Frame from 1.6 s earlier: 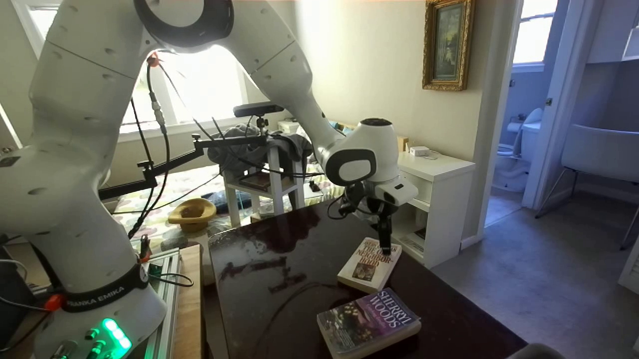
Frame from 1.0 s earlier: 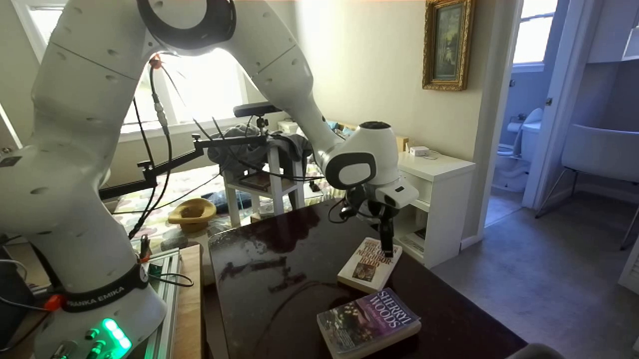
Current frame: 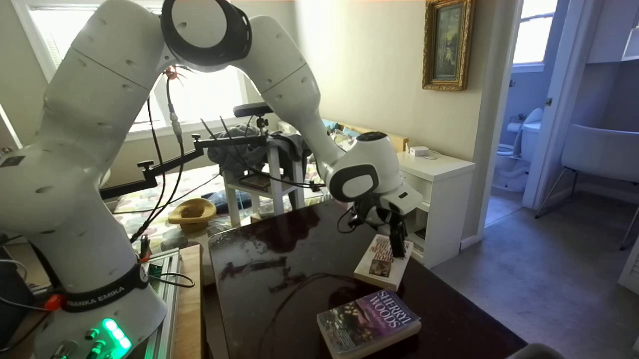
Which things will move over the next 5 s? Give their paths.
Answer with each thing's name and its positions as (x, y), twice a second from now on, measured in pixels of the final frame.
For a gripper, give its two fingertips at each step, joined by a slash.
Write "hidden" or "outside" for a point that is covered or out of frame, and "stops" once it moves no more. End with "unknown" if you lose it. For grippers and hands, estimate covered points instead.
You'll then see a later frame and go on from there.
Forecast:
cream paperback book: (384, 262) (386, 262) (388, 262) (390, 261) (391, 261) (392, 260) (394, 260) (395, 259) (398, 255) stops
gripper: (404, 259)/(404, 237) (408, 259)/(407, 238) (412, 253)/(410, 233) (409, 249)/(405, 233) (413, 249)/(405, 237) (414, 248)/(405, 240) (415, 247)/(409, 243) (413, 243)/(410, 242) (417, 235)/(415, 233) (417, 227)/(414, 225) (414, 217)/(413, 215)

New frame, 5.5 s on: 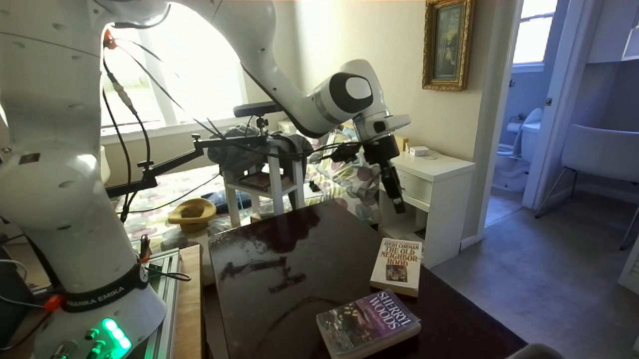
cream paperback book: (397, 266) (397, 266) (397, 266) (397, 266) (397, 266) (398, 266) (400, 265) (402, 264) (402, 260) (398, 256) (390, 252)
gripper: (403, 212)/(403, 210) (399, 221)/(400, 215) (407, 231)/(403, 218) (413, 236)/(404, 225) (417, 239)/(407, 232) (415, 248)/(405, 243) (418, 253)/(411, 251) (419, 247)/(416, 246) (422, 238)/(420, 238) (417, 228)/(416, 228) (405, 219)/(405, 220)

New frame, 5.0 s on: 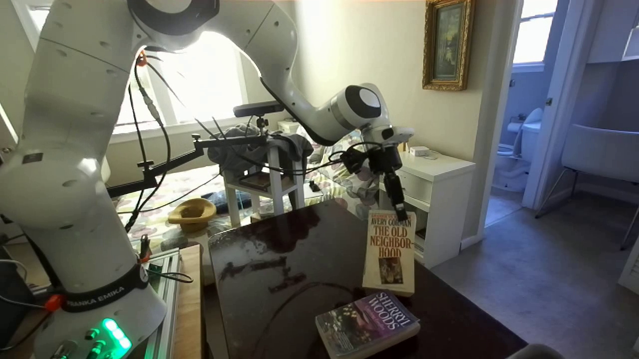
cream paperback book: (390, 252) (375, 247) (367, 242) (354, 238) (338, 255) (334, 271) (336, 283) (341, 292) (348, 301) (361, 304) (370, 307)
gripper: (405, 219)/(405, 220) (389, 213)/(390, 213) (379, 207)/(381, 206) (365, 200)/(368, 198) (346, 217)/(352, 214) (337, 234)/(345, 231) (338, 245)/(346, 241) (342, 254)/(352, 250) (361, 263)/(370, 260) (388, 274)/(396, 270) (405, 285)/(412, 282)

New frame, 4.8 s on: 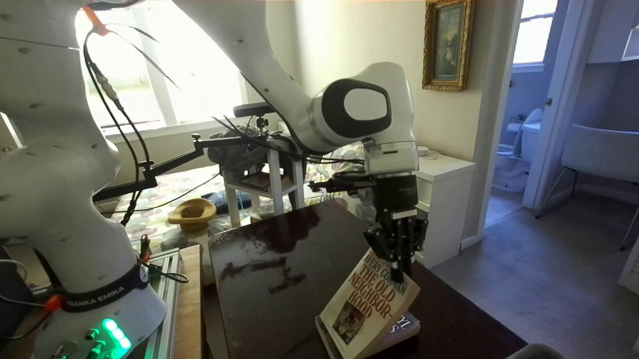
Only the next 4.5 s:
gripper: (400, 282)/(408, 279) (409, 288)/(415, 285) (411, 287)/(417, 286) (408, 288)/(420, 285) (409, 278)/(431, 273) (405, 253)/(419, 236) (365, 247)/(371, 224) (336, 242)/(339, 221) (333, 223)/(337, 204) (332, 218)/(336, 199)

